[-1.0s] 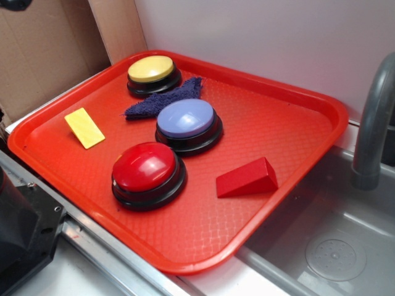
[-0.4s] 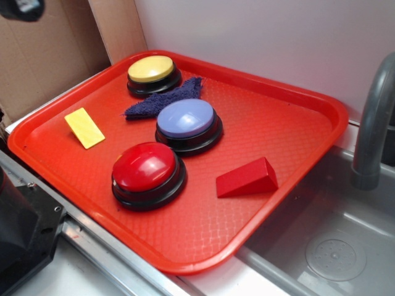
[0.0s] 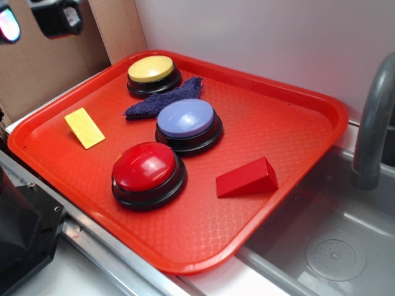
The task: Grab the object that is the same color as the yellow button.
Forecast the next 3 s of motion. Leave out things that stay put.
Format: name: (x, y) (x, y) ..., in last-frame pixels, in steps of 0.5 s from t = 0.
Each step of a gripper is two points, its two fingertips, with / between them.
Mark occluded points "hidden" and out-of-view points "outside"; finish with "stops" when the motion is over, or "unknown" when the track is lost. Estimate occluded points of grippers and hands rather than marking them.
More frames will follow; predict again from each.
yellow wedge block: (84, 128) (84, 128) (84, 128) (84, 128) (84, 128) (80, 123) (78, 101)
robot's right gripper: (16, 44)/(66, 36) (36, 85)/(89, 69) (64, 124)/(107, 105) (66, 141)/(104, 120) (71, 139)/(102, 120) (66, 135)/(97, 124) (74, 94)/(109, 93)

